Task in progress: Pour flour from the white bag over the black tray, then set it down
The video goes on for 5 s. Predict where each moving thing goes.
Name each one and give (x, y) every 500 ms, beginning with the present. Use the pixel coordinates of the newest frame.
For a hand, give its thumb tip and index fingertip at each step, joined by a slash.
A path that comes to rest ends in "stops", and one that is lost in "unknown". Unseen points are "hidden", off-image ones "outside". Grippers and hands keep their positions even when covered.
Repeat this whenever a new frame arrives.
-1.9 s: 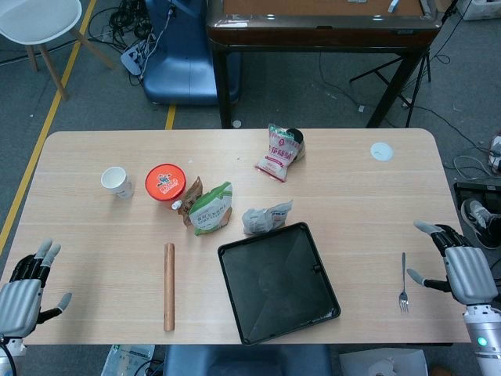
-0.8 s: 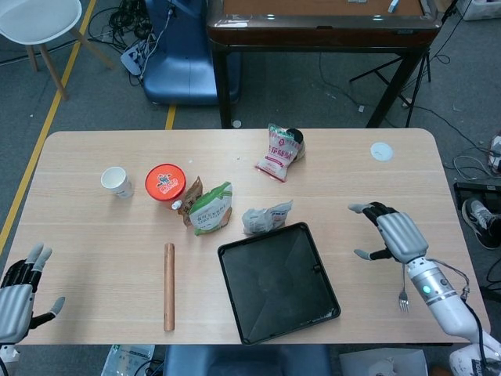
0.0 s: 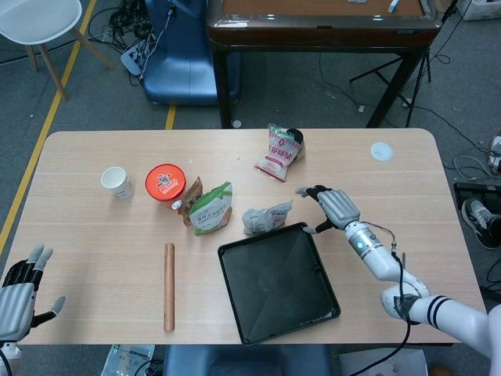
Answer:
white flour bag: (265, 219) (265, 219) (264, 220) (263, 218) (265, 212) (280, 215) (302, 222) (313, 231) (314, 236) (316, 235) (322, 237)
right robot hand: (304, 229)/(296, 191) (284, 228)/(275, 193) (272, 232)/(263, 203) (273, 227)/(267, 206) (280, 221)/(276, 202) (297, 222)/(290, 203) (316, 225)/(306, 208) (321, 231)/(310, 216) (320, 233)/(309, 219) (321, 232)/(310, 218) (327, 235)/(316, 221)

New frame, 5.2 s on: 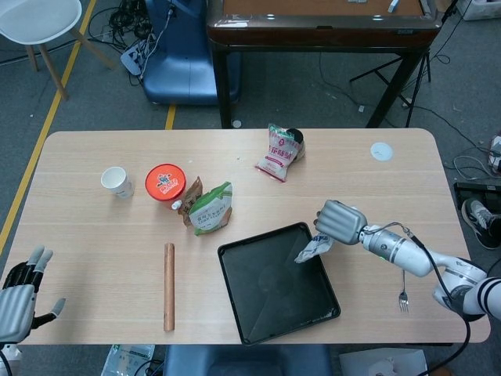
white flour bag: (324, 238) (319, 248) (316, 248) (317, 247) (319, 242) (324, 236) (318, 231) (316, 230) (318, 231) (324, 230) (337, 230)
left robot hand: (63, 299)/(52, 251) (66, 300)/(54, 251) (67, 300)/(56, 251) (67, 300)/(56, 251) (68, 300)/(56, 252) (71, 300)/(60, 252) (70, 301)/(59, 253) (68, 301)/(57, 254) (70, 301)/(59, 253) (74, 300)/(64, 252) (78, 299)/(68, 251)
right robot hand: (329, 236)/(319, 222) (323, 245)/(313, 233) (321, 245)/(312, 232) (322, 245)/(313, 232) (325, 239)/(315, 226) (331, 231)/(319, 219) (324, 226)/(312, 216) (321, 226)/(310, 216) (325, 228)/(313, 216) (339, 235)/(328, 218) (355, 243)/(351, 223)

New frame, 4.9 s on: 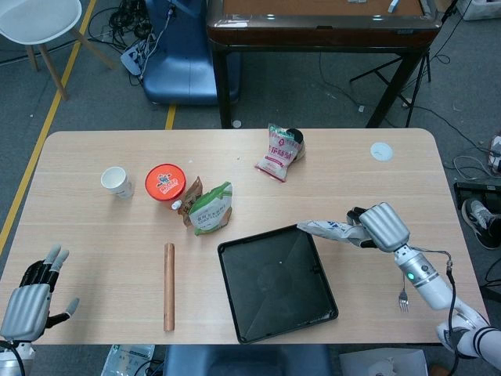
white flour bag: (335, 231) (340, 228) (338, 227) (336, 230) (340, 237) (345, 245) (345, 254) (345, 266) (344, 269) (342, 271) (334, 286)
right robot hand: (354, 243)/(349, 222) (356, 243)/(356, 225) (354, 245)/(357, 226) (351, 248)/(355, 231) (352, 256)/(359, 237) (353, 265)/(360, 245) (350, 273)/(355, 252) (352, 281)/(354, 261) (352, 287)/(355, 253) (360, 292)/(368, 244) (381, 282)/(390, 234)

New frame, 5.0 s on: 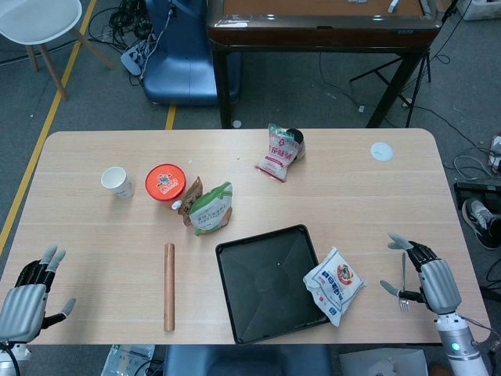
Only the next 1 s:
right robot hand: (381, 282)/(390, 234) (409, 271)/(416, 247) (410, 280)/(416, 261)

